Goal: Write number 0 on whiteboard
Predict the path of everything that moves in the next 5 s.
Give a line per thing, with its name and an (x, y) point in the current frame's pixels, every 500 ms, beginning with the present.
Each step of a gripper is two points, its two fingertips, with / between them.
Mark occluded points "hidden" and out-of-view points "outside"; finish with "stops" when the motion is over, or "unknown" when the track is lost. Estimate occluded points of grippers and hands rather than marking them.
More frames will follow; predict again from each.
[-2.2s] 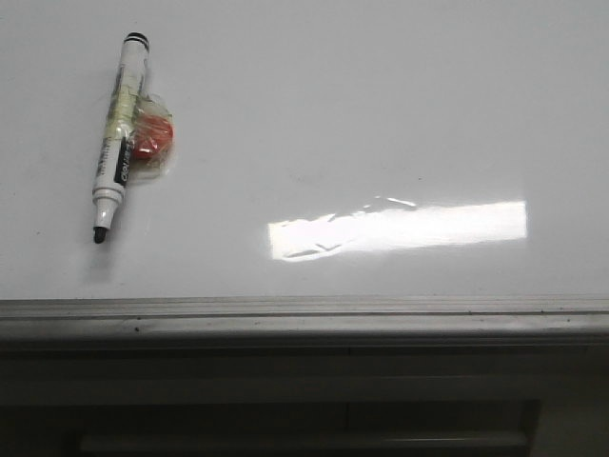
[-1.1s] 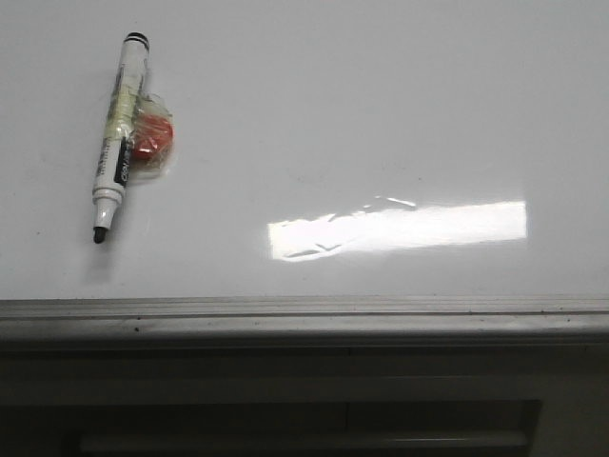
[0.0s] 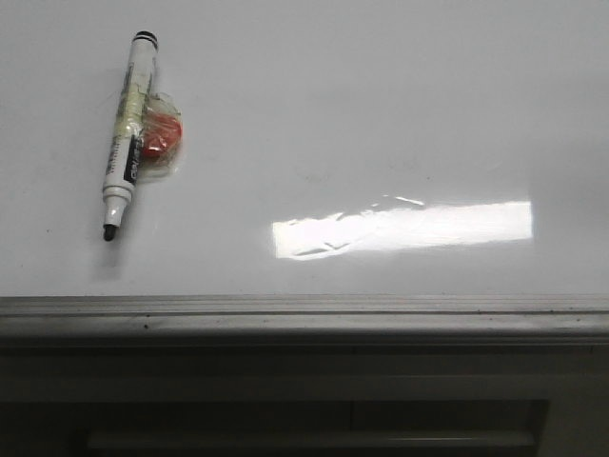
white marker with taped red magnet: (134, 133) (129, 135) (136, 144) (194, 32) (209, 18) (209, 21) (373, 16) hidden hidden (385, 15) (434, 38)
left gripper: outside (136, 169)/(86, 186) (136, 201)/(97, 197) (195, 84)/(168, 74) (185, 87)/(163, 70) (181, 96)/(159, 76) outside outside outside outside outside

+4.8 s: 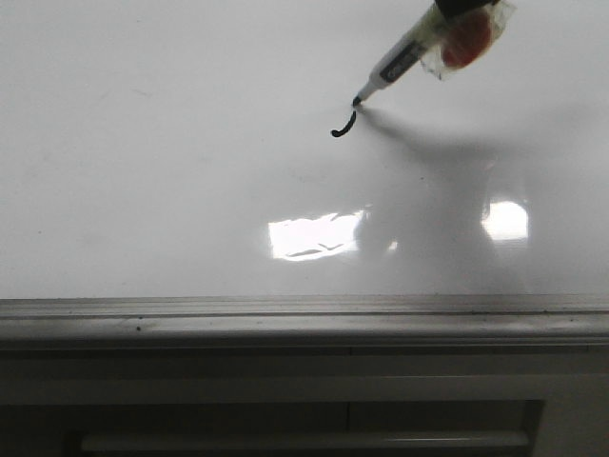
white marker with taped red magnet: (442, 30) (423, 43) (422, 61) (459, 111) (486, 56) (434, 35) (385, 17) hidden hidden hidden hidden
right gripper: (444, 10)/(462, 5) (420, 22)/(439, 16) (416, 37)/(436, 32) (448, 83)/(469, 80) (477, 33)/(497, 29) (426, 15)/(445, 10) outside outside outside outside outside

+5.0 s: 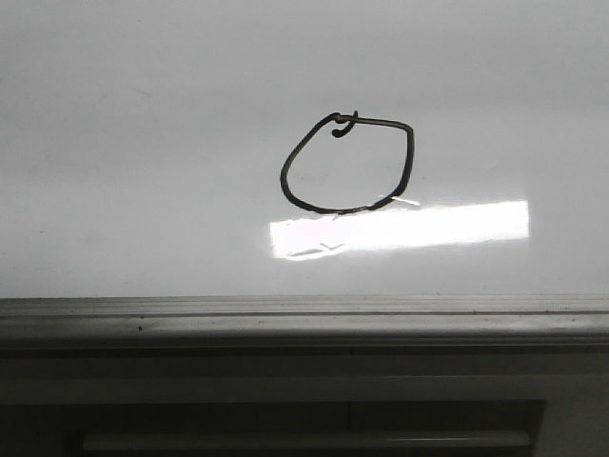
white marker with taped red magnet: hidden hidden hidden hidden (177, 52) (191, 66) stops
left gripper: outside outside outside outside (205, 113)/(175, 133) (217, 109)/(176, 128) outside outside outside outside outside

